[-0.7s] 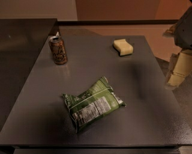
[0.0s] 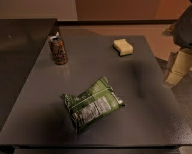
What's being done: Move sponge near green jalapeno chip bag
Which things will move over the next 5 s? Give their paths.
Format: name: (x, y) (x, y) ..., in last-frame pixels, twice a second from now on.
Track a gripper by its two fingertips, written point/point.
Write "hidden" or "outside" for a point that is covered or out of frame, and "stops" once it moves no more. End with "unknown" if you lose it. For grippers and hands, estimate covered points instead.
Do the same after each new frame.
robot gripper: (168, 86)/(164, 34) (155, 76)/(158, 32) (143, 67)/(152, 31) (133, 62)/(145, 34) (126, 59)/(139, 37) (121, 58)/(134, 39) (119, 59)/(131, 41) (120, 57)/(128, 44) (122, 55)/(125, 47) (123, 55)/(125, 49) (124, 56)/(124, 50)

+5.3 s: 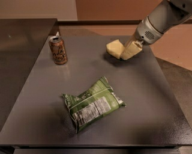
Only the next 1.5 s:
yellow sponge: (118, 50) (114, 57) (108, 66) (105, 72)
robot gripper: (123, 59)/(123, 52) (121, 66)/(120, 58) (116, 74)/(115, 66) (113, 80)/(111, 71)

